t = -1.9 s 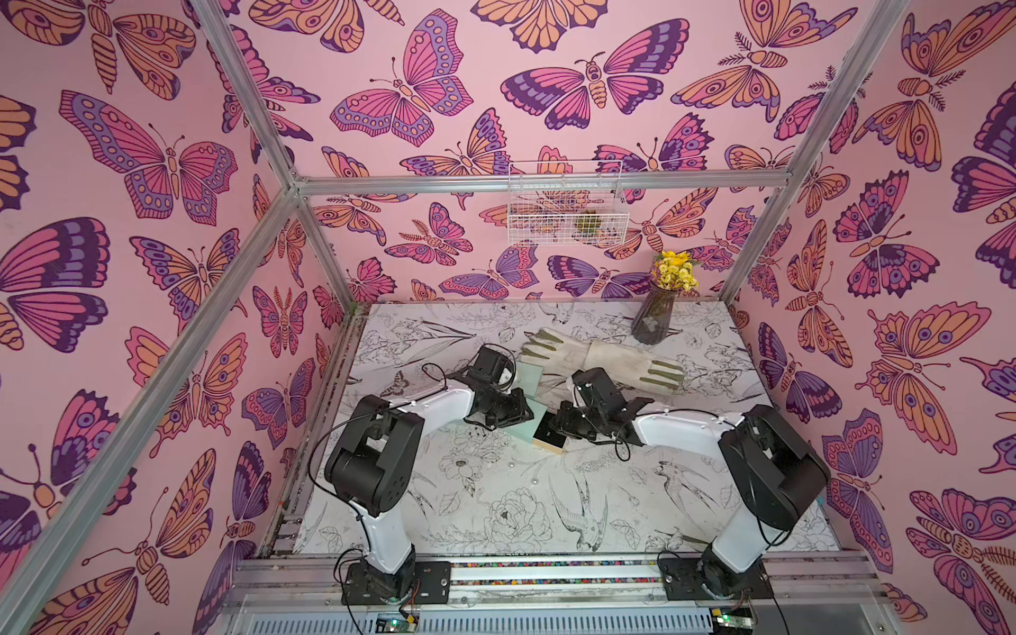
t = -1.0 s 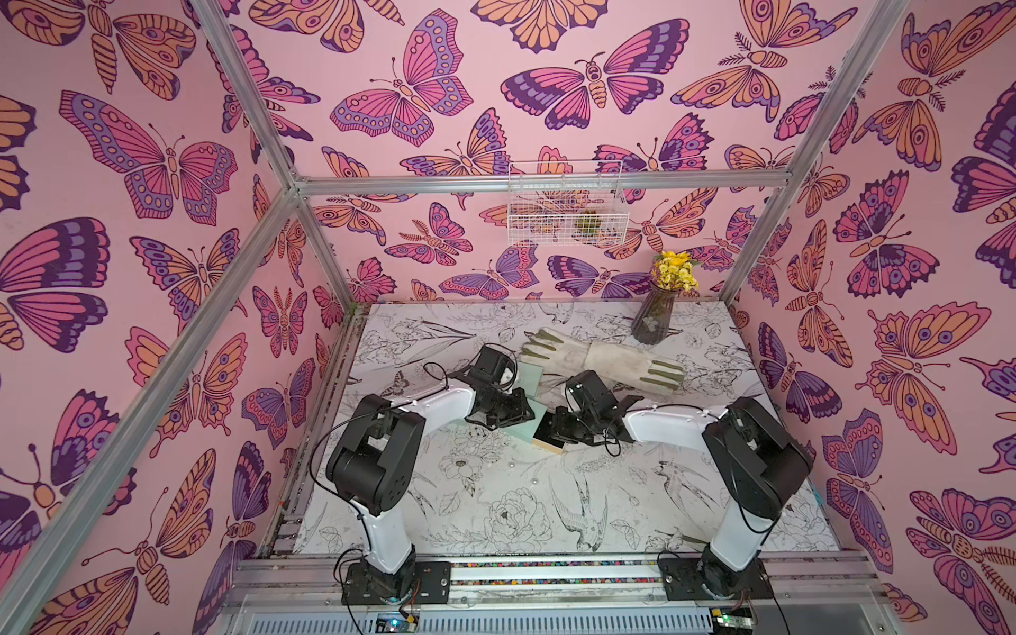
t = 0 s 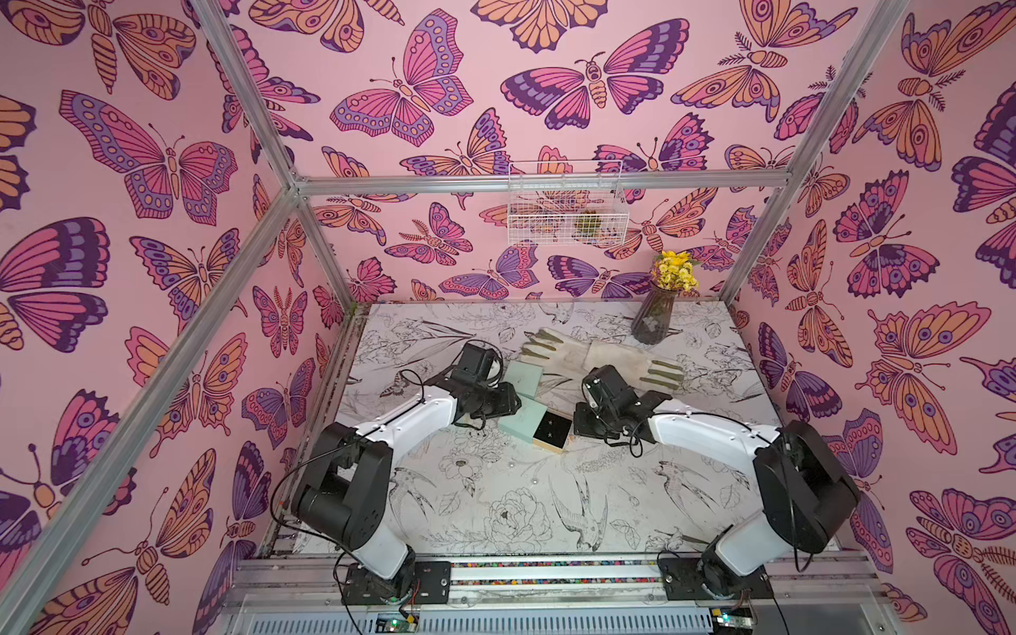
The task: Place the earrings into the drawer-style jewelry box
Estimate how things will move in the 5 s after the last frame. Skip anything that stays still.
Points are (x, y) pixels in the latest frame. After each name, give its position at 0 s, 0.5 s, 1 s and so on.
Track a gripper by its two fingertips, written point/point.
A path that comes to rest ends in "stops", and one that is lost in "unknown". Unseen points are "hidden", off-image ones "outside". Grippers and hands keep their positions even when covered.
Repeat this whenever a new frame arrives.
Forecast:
mint drawer-style jewelry box: (537, 424) (537, 424) (537, 424) (543, 424) (554, 419) (564, 413) (575, 407) (576, 406) (576, 406) (576, 406) hidden
robot's left gripper: (506, 407)/(522, 404) (486, 418)/(512, 412) (503, 419)/(523, 414) (525, 426)/(544, 423) (558, 408)/(580, 406) (541, 386)/(569, 387) (444, 391)/(474, 382) (434, 404)/(462, 392) (436, 404)/(464, 393) (435, 391)/(467, 379) (452, 401)/(479, 393)
robot's right gripper: (575, 425)/(577, 425) (582, 431)/(584, 431) (576, 437)/(578, 437) (563, 428)/(565, 429) (594, 414)/(596, 415) (610, 396)/(623, 398) (567, 385)/(590, 382) (549, 379)/(587, 372) (531, 387)/(563, 380) (529, 396)/(561, 389) (534, 407)/(564, 400)

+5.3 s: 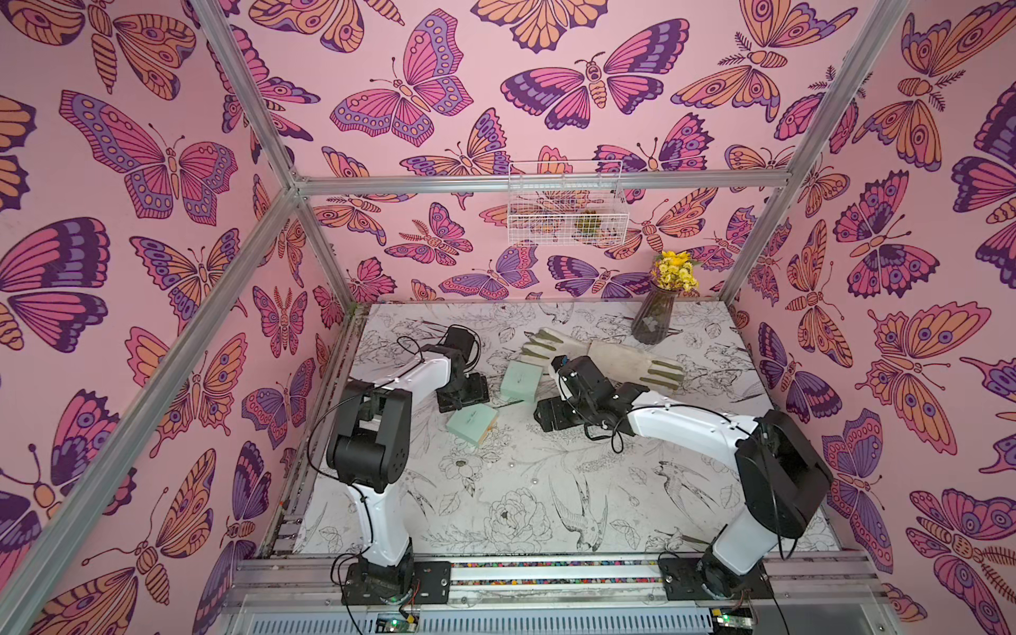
robot's right gripper: (535, 416)/(564, 409) (524, 421)/(537, 415) (509, 432)/(517, 428) (493, 434)/(501, 429) (488, 433)/(494, 430) (487, 434)/(491, 432) (487, 435)/(487, 435) (493, 435)/(493, 435) (506, 437)/(506, 437) (515, 442)/(515, 442) (517, 443)/(517, 443)

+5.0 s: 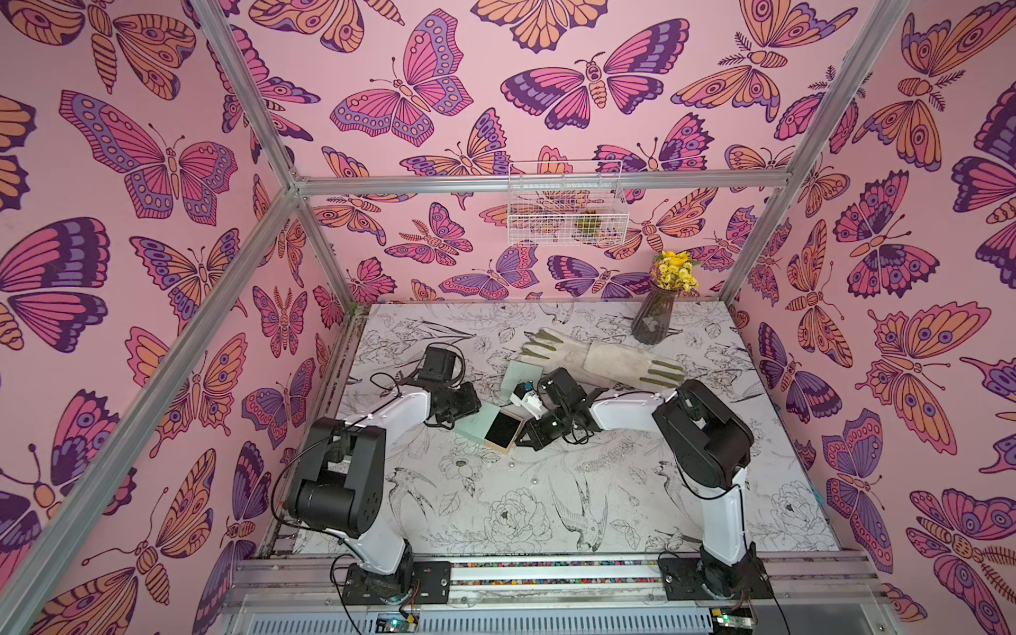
robot's left gripper: (467, 410)/(480, 405) (468, 410)/(481, 405) (471, 410)/(487, 404) (462, 392)/(489, 385) (458, 445)/(484, 438) (463, 444)/(483, 432) (460, 452)/(478, 438) stops
robot's right gripper: (517, 443)/(517, 443) (518, 445)/(521, 444) (527, 448)/(535, 443) (527, 441)/(545, 435) (517, 434)/(530, 431) (509, 450)/(522, 448) (506, 465)/(520, 462) stops

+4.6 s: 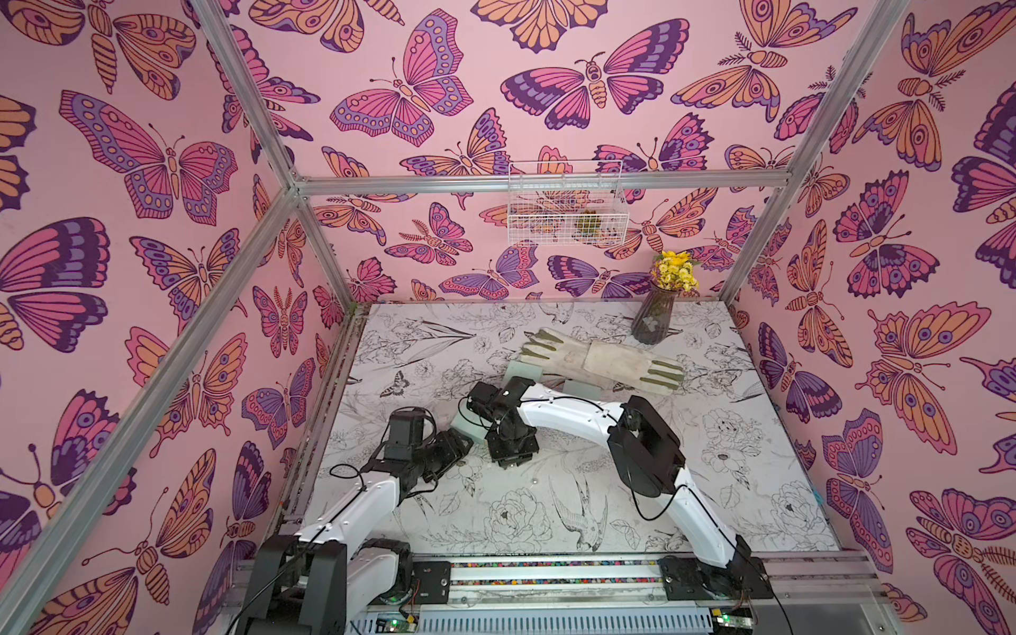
robot's left gripper: (454, 457)/(471, 442) (454, 454)/(471, 439) (454, 452)/(471, 436) (465, 432)/(484, 420) (479, 410)/(500, 403) (478, 403)/(499, 397) (474, 415)/(493, 405) stops
robot's right gripper: (504, 468)/(515, 465) (506, 468)/(514, 466) (507, 469)/(512, 468) (521, 440)/(525, 439) (528, 404)/(532, 402) (520, 381)/(524, 378) (510, 415)/(512, 412) (503, 418)/(506, 416) stops

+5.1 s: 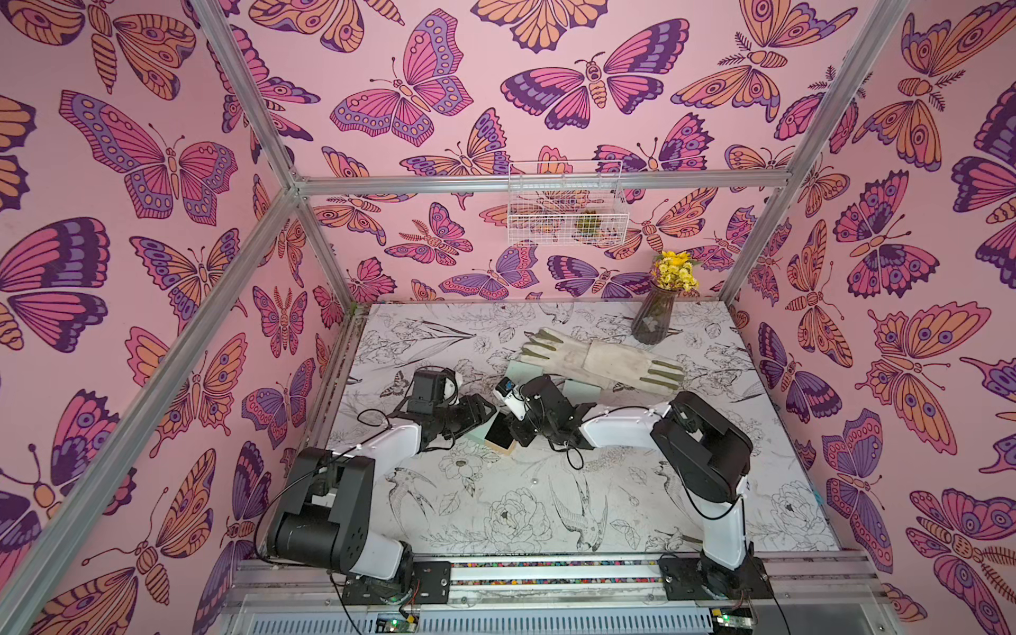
robot's left gripper: (478, 421)/(496, 410) (478, 421)/(496, 410) (478, 421)/(496, 410) (478, 421)/(496, 410) (478, 421)/(496, 410) (477, 421)/(496, 410) (486, 417)/(507, 410) (475, 458)/(499, 452) stops
robot's right gripper: (504, 422)/(506, 419) (502, 426)/(504, 423) (501, 427)/(504, 424) (500, 428)/(505, 422) (498, 427)/(506, 418) (503, 415)/(511, 407) (530, 429)/(538, 426) (527, 468)/(534, 466) (520, 474)/(530, 471) (522, 474)/(534, 471) (527, 480)/(540, 477)

